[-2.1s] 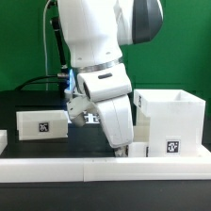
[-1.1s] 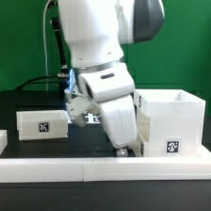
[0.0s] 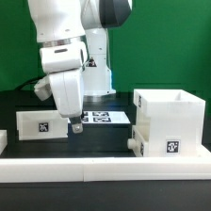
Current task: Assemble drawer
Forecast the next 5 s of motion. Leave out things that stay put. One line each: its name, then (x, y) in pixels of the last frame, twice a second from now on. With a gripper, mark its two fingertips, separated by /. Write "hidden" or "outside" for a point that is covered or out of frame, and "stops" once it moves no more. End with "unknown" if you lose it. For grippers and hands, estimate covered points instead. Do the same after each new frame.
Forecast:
white drawer with knob: (43, 125) (43, 125) (43, 125) (43, 125) (43, 125) (43, 125) (43, 125) (43, 125) (47, 124) (53, 122) (60, 120)
gripper: (78, 131)/(79, 120) (74, 132)/(82, 120) (56, 124)/(79, 114) (55, 124)/(82, 115) (44, 115)/(72, 109) (43, 114)/(71, 108) (45, 119)/(72, 114) (48, 129)/(74, 124) (56, 128)/(66, 126) (61, 127)/(62, 126) (78, 120)/(80, 120)

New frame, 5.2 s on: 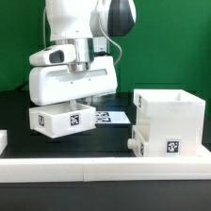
white drawer with knob: (63, 119) (66, 119) (76, 121) (84, 122) (95, 120) (101, 120) (112, 123) (117, 122) (119, 123) (122, 124) (122, 124)
gripper: (79, 119)/(81, 119) (81, 119)/(82, 118) (81, 120)/(82, 120) (82, 121)/(82, 120) (93, 118)/(93, 117) (95, 118)/(95, 118) (102, 121)/(102, 121) (106, 120)/(106, 119) (108, 121)/(108, 120) (111, 121)/(111, 120) (111, 121)/(111, 121)

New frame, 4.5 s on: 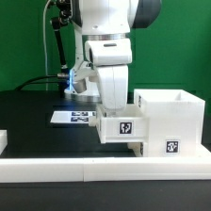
white drawer with knob: (122, 124) (122, 124) (122, 124) (123, 124) (129, 124) (134, 124) stops
gripper: (111, 121)/(111, 120) (111, 121)/(111, 121) (112, 121)/(112, 121) (112, 122)/(111, 121) (118, 121)/(117, 121) (123, 121)/(123, 121) (126, 120)/(122, 114) (121, 103)/(115, 95) (99, 109)/(96, 100) (97, 111)/(92, 102) (100, 120)/(97, 110)

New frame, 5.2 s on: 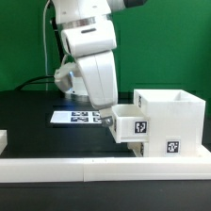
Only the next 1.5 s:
white drawer with knob: (134, 124) (152, 123) (159, 123) (159, 123)
gripper: (108, 124)/(103, 113) (127, 129)/(121, 117) (138, 129)/(132, 116) (117, 127)/(113, 113)

